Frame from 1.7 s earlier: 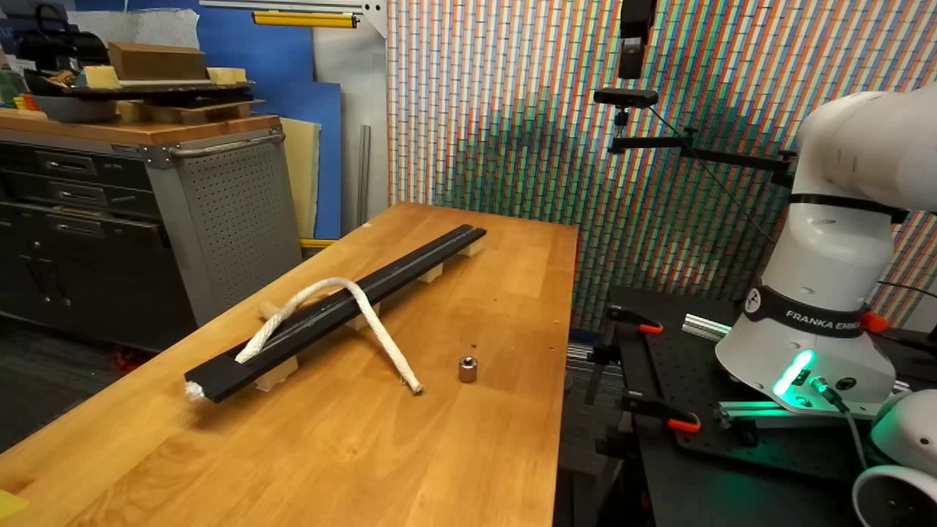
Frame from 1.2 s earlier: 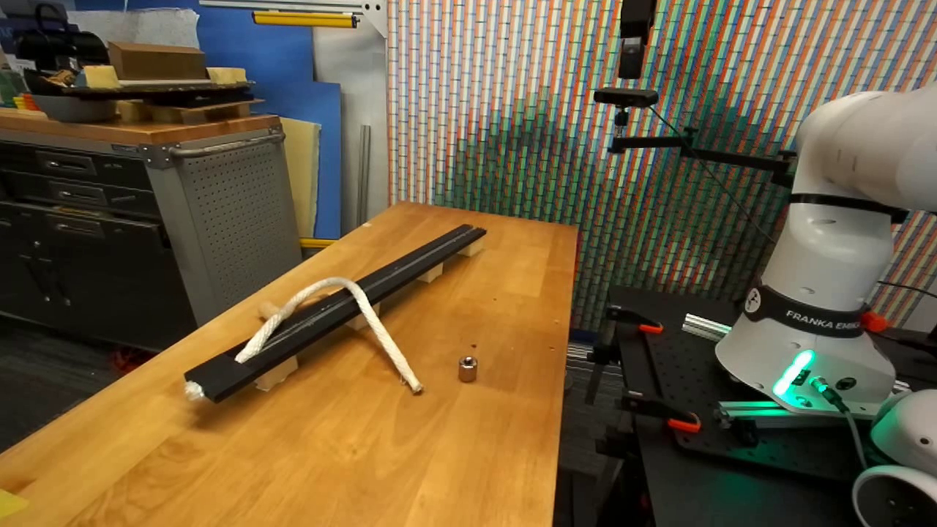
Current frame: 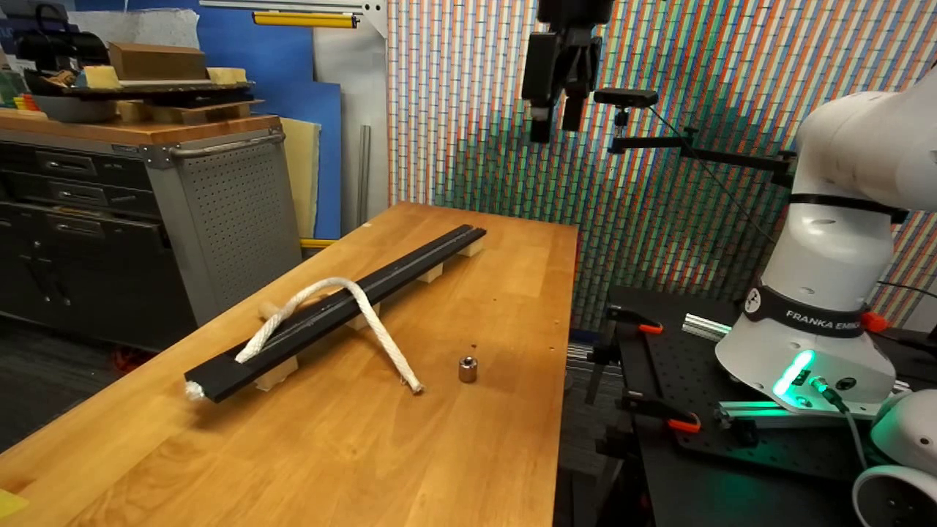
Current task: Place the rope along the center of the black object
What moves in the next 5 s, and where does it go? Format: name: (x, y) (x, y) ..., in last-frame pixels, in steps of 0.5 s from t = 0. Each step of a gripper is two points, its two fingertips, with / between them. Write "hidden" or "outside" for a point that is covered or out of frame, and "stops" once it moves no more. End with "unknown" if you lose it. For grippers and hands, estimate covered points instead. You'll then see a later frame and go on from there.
gripper: (569, 129)/(541, 142) (513, 192)/(473, 213) (460, 226)/(414, 245) (429, 257)/(378, 276) (430, 289)/(382, 312) (441, 322)/(395, 351) (436, 346)/(389, 378) (416, 358)/(366, 388) (409, 352)/(360, 380) (403, 361)/(373, 379) (381, 352)/(376, 355)

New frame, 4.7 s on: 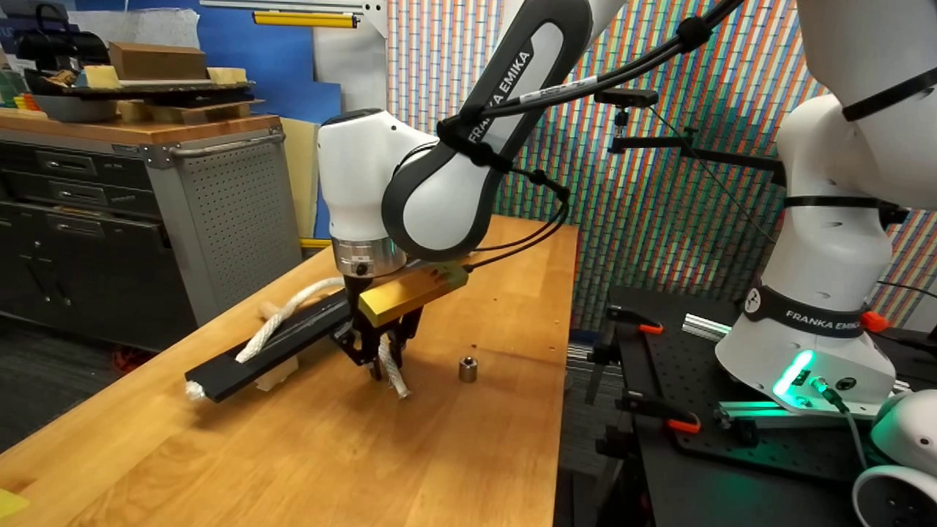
white rope: (319, 322) (318, 313) (323, 293) (327, 277) (335, 267) (347, 261) (359, 268) (364, 270) stops
gripper: (396, 364)/(376, 376) (381, 336)/(375, 339) (398, 273)/(394, 276) (396, 217)/(394, 220) (412, 184)/(409, 187) (433, 158)/(431, 161) (464, 175)/(463, 177) (486, 191)/(485, 193) (484, 174)/(483, 175) (493, 180)/(493, 182) (492, 178)/(492, 179)

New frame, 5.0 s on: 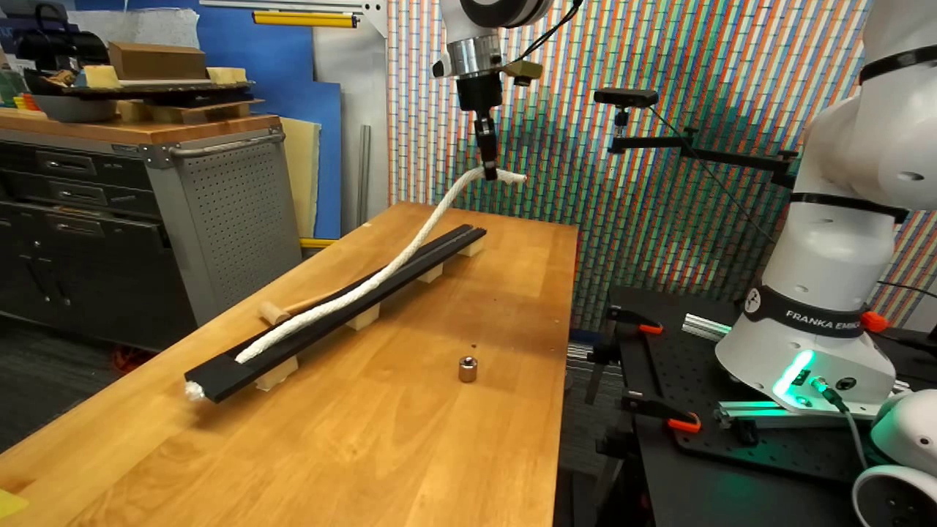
white rope: (370, 268) (370, 268) (370, 272) (369, 277) (356, 277) (354, 279) (353, 281) (357, 282) (362, 283) stops
long black rail on wooden blocks: (331, 312) (331, 312) (331, 312) (331, 312) (332, 310) (334, 310) (335, 309) (342, 305) (348, 301) stops
gripper: (492, 178)/(492, 179) (492, 178)/(492, 180) (492, 182)/(493, 183) (494, 190)/(497, 190) (474, 192)/(477, 193) (456, 201)/(459, 203) (458, 207)/(461, 209) (465, 209)/(468, 211) (471, 210)/(474, 212) (468, 206)/(483, 217) (459, 194)/(483, 213)

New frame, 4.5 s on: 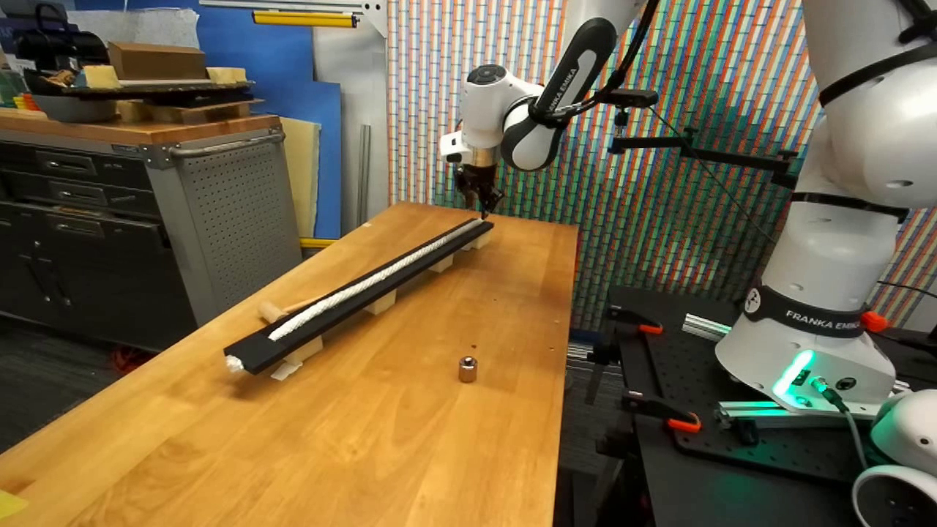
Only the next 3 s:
gripper: (468, 207)/(483, 217) (459, 195)/(484, 214) (460, 180)/(477, 201) (474, 164)/(481, 186) (497, 160)/(493, 180) (510, 152)/(497, 170) (522, 148)/(504, 164)

